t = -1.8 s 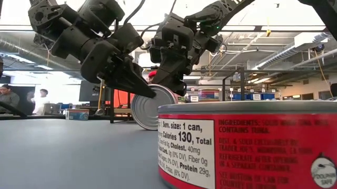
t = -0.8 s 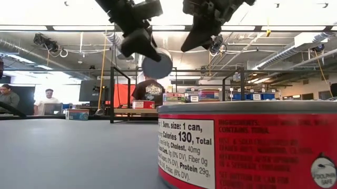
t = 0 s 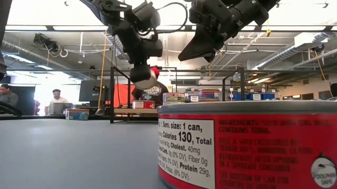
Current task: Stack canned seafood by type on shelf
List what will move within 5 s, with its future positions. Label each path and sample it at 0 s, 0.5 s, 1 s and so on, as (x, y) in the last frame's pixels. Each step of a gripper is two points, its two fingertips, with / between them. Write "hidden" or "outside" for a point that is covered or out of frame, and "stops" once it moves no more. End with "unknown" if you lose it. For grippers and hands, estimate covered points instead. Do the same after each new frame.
red-label seafood can with silver base: (145, 79) (144, 90) (144, 93) (144, 96) stops
robot's left gripper: (148, 73)/(149, 79) (148, 84)/(148, 90) (148, 83)/(149, 92) (153, 75)/(154, 82) (173, 59)/(174, 60) (182, 49)/(182, 49) (165, 46)/(165, 46) (162, 43)/(162, 43) stops
robot's right gripper: (181, 58)/(181, 58) (181, 58)/(181, 59) (181, 58)/(181, 58) (181, 57)/(181, 57) (178, 51)/(178, 51) (188, 58)/(188, 58) (243, 77)/(243, 77) (310, 96)/(310, 95) (318, 114)/(319, 112) (310, 111)/(310, 111) (252, 94)/(252, 94)

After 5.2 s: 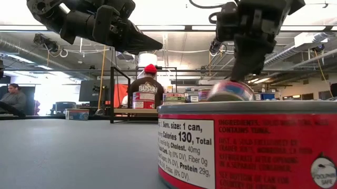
pink and blue can with gold lid: (231, 102) (229, 104) (228, 105) (225, 106) (223, 107) (222, 107) (221, 107) (221, 107) (221, 107) (221, 106) hidden
robot's right gripper: (234, 80)/(234, 80) (229, 80)/(229, 80) (231, 85)/(231, 85) (227, 84)/(228, 88) (212, 61)/(215, 73) (220, 79)/(224, 84) (216, 89)/(219, 91) (221, 79)/(224, 82) (224, 90)/(226, 92) (226, 90)/(225, 91) (213, 67)/(212, 63)

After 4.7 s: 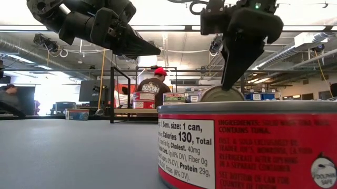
robot's left gripper: (160, 51)/(160, 51) (160, 51)/(160, 51) (160, 51)/(159, 51) (160, 51)/(159, 51) (160, 52)/(160, 52) (173, 62)/(173, 62) (192, 90)/(192, 90) (190, 114)/(190, 114) (193, 114)/(193, 114) (192, 116)/(192, 116) (189, 121)/(189, 121)
robot's right gripper: (227, 87)/(225, 87) (209, 64)/(208, 61) (211, 76)/(211, 76) (211, 98)/(212, 96) (223, 112)/(223, 112) (240, 99)/(239, 100) (267, 104)/(267, 104) (256, 125)/(255, 125) (242, 123)/(241, 123) (239, 113)/(239, 113) (218, 93)/(218, 93)

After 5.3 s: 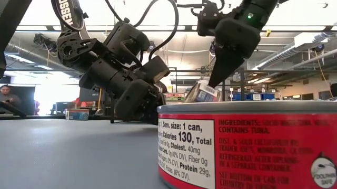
pink and blue can with gold lid: (202, 100) (192, 101) (190, 102) (191, 103) (190, 103) (193, 104) (193, 104) (193, 104) (198, 104) stops
robot's left gripper: (186, 126)/(186, 126) (183, 130)/(183, 130) (168, 130)/(168, 130) (169, 129)/(168, 129) (169, 128)/(169, 128) (177, 118)/(177, 118) (174, 120)/(174, 121) (179, 114)/(179, 114) (180, 115)/(180, 115) (170, 127)/(170, 127) (170, 127)/(170, 127)
robot's right gripper: (211, 90)/(211, 90) (192, 77)/(192, 78) (193, 82)/(193, 82) (197, 65)/(197, 66) (215, 92)/(215, 92) (195, 92)/(195, 92) (203, 84)/(205, 84) (205, 71)/(209, 78) (199, 67)/(210, 78) (189, 83)/(204, 89) (191, 95)/(206, 97)

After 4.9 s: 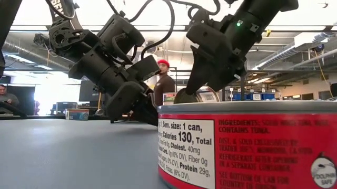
pink and blue can with gold lid: (197, 104) (198, 105) (198, 104) (198, 92) (202, 79) (206, 92) (210, 96) (211, 101) stops
robot's left gripper: (170, 127)/(170, 127) (170, 127)/(170, 127) (159, 117)/(159, 117) (156, 108)/(156, 108) (156, 107)/(156, 107) (156, 108)/(156, 108) (156, 108)/(156, 108) (156, 108)/(156, 108) (159, 92)/(158, 92) (142, 77)/(141, 77) (111, 72)/(111, 72)
robot's right gripper: (190, 93)/(204, 97) (197, 98)/(208, 101) (197, 98)/(205, 99) (200, 87)/(202, 87) (202, 75)/(200, 69) (209, 91)/(206, 85) (215, 98)/(212, 91) (214, 100)/(210, 90) (211, 94)/(207, 84) (199, 86)/(199, 85) (197, 92)/(197, 92)

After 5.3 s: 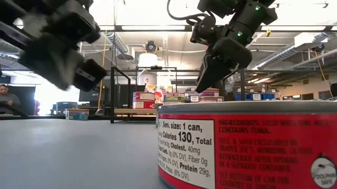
green-label seafood can: hidden hidden hidden hidden hidden (0, 96) (8, 99) (5, 99) (0, 99) hidden (0, 99)
robot's left gripper: (65, 85)/(65, 85) outside outside outside outside outside (17, 109)/(17, 109) (27, 38)/(23, 33) outside outside outside
robot's right gripper: (199, 91)/(199, 91) (198, 91)/(198, 91) (197, 91)/(197, 91) (197, 91)/(196, 91) (197, 91)/(196, 91) (198, 92)/(198, 92) (202, 94)/(201, 94) (208, 98)/(208, 97) stops

